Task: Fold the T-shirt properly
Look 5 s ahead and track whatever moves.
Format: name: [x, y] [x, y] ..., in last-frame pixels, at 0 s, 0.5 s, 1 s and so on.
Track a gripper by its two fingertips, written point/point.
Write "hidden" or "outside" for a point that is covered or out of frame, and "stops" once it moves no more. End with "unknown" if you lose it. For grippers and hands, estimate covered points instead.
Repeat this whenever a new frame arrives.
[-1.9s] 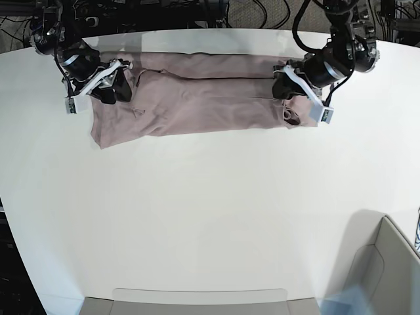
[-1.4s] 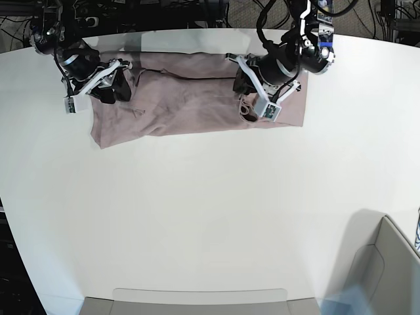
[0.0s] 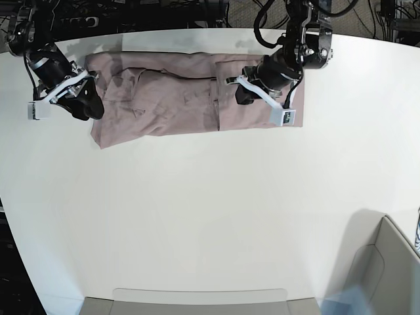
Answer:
pink T-shirt: [192, 96] [192, 96] [192, 96] [199, 94] [188, 100] [178, 107] [182, 110] [184, 107] stops
robot's left gripper: [234, 98]/[234, 98] [234, 98]/[233, 98] [235, 98]/[234, 98] [237, 97]/[236, 97] [237, 93]/[237, 93] [275, 83]/[275, 83] [300, 89]/[300, 89] [300, 90]/[299, 90] [299, 89]/[298, 89] [224, 82]/[224, 82] [209, 93]/[203, 91]
robot's right gripper: [99, 117]/[87, 117] [81, 107]/[73, 105] [104, 108]/[96, 106] [136, 104]/[129, 104] [87, 119]/[85, 119] [115, 141]/[112, 142] [181, 130]/[178, 132] [197, 118]/[188, 123] [240, 105]/[221, 121] [127, 142]/[116, 146] [107, 111]/[97, 114]

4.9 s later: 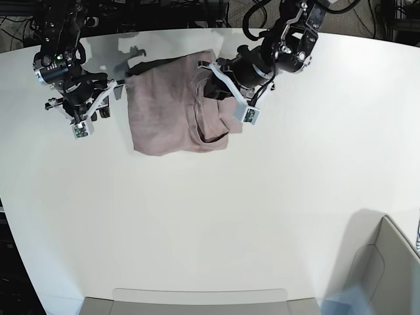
pink T-shirt: [182, 105] [180, 105] [180, 105] [180, 105] [181, 105] [180, 104] [179, 104] [179, 104] [188, 108] [196, 112] [204, 115]
robot's left gripper: [208, 91]/[203, 88] [211, 101]/[205, 99] [206, 104]/[204, 104] [201, 114]/[200, 114] [226, 110]/[218, 111] [208, 94]/[200, 94] [216, 108]/[208, 107] [214, 106]/[206, 105] [212, 107]/[211, 108] [221, 119]/[220, 119] [244, 122]/[243, 122]
robot's right gripper: [106, 117]/[96, 119] [108, 105]/[98, 107] stops

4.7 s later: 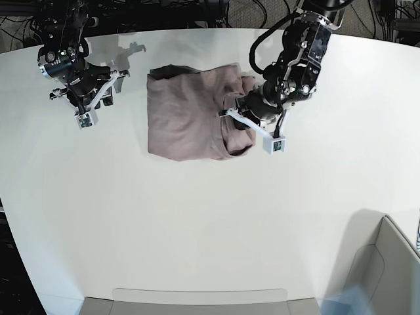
pink T-shirt: [199, 114] [207, 116] [212, 117] [219, 122] [227, 132] [225, 135] [251, 145] [303, 163] [309, 164] stops
robot's left gripper: [234, 122]/[233, 122] [247, 123]/[244, 124] [239, 117]/[239, 117] [221, 76]/[221, 76] [281, 127]/[281, 127] [221, 132]/[221, 132] [242, 121]/[242, 121] [313, 146]/[313, 146] [318, 159]/[318, 159] [338, 53]/[338, 53] outside
robot's right gripper: [109, 104]/[99, 106] [110, 104]/[100, 106] [121, 134]/[118, 135] [164, 153]/[163, 153] [179, 116]/[178, 116] [118, 119]/[118, 119] [115, 110]/[115, 110] [117, 110]/[116, 110] [117, 106]/[117, 106] [121, 16]/[120, 16] [126, 1]/[126, 1]

